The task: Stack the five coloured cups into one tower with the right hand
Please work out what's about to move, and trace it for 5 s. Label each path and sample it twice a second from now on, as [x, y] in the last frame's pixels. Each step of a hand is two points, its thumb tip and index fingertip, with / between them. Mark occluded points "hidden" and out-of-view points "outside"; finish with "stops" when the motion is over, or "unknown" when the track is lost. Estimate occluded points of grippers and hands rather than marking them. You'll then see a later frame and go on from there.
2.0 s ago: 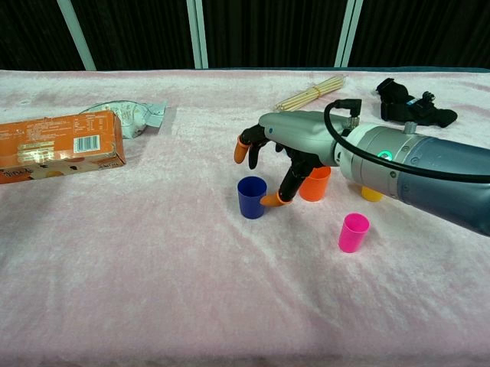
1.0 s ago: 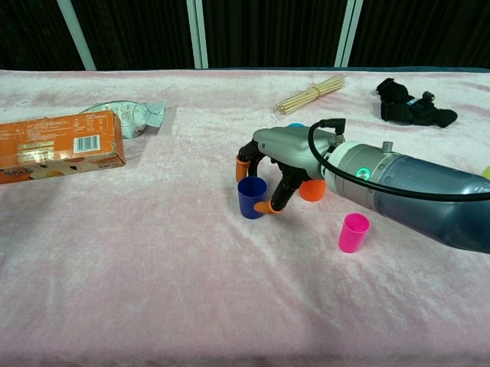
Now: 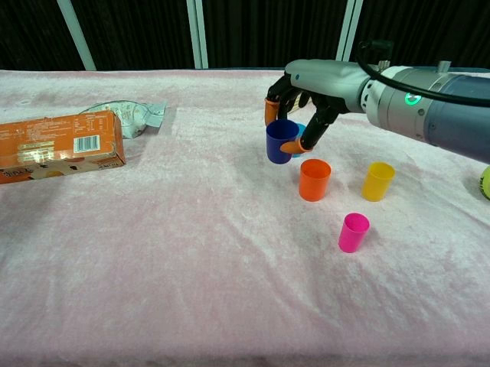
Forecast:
dark blue cup: [282, 141] [303, 150] [314, 160] [310, 177] stops
yellow cup: [377, 181] [377, 181] [377, 181] [377, 181] [377, 181] [377, 181] [377, 180] [361, 139] [329, 135] [318, 145] [317, 155]
right robot hand: [281, 148]/[270, 126] [304, 157]/[292, 136] [318, 164]/[303, 141] [331, 172]/[304, 134] [357, 171]/[328, 125] [379, 190]/[360, 160] [374, 187]/[365, 169] [358, 144]/[348, 128] [326, 140]/[316, 124] [314, 150]/[304, 134] [317, 158]/[302, 136]

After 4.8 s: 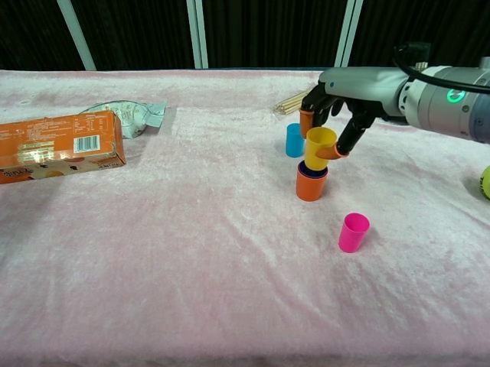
yellow cup: [319, 148] [314, 166] [312, 177] stops
light blue cup: [296, 140] [296, 140] [296, 140] [296, 140] [296, 140] [296, 140] [297, 137] [303, 123] [319, 129] [324, 145] [318, 151]
right robot hand: [316, 154]/[305, 138] [318, 163]/[296, 133] [315, 156]/[289, 114] [301, 142]/[282, 100] [292, 140]/[279, 113] [292, 140]/[283, 122] [292, 138]/[288, 126] [298, 124]/[293, 111] [312, 132]/[304, 117] [318, 149]/[309, 134] [313, 155]/[303, 141]

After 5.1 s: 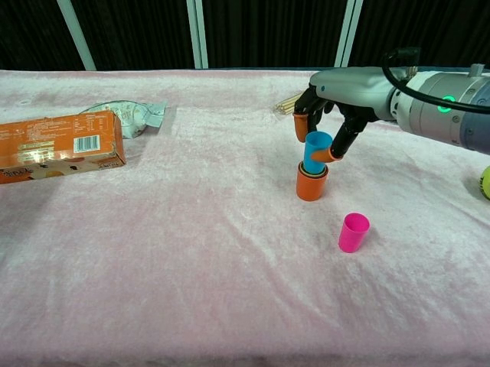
light blue cup: [317, 152] [312, 173] [312, 176] stops
pink cup: [353, 232] [353, 232] [353, 232] [353, 232] [353, 232] [352, 232] [347, 226] [329, 160] [312, 148] [319, 152] [313, 175]
right robot hand: [312, 156]/[302, 141] [317, 170]/[287, 131] [344, 161]/[309, 102] [354, 207]/[324, 159] [360, 240]/[334, 199] [356, 239]/[340, 213] [350, 231]/[338, 210] [332, 163]/[321, 143] [313, 148]/[303, 132] [320, 154]/[311, 138] [329, 167]/[296, 98]

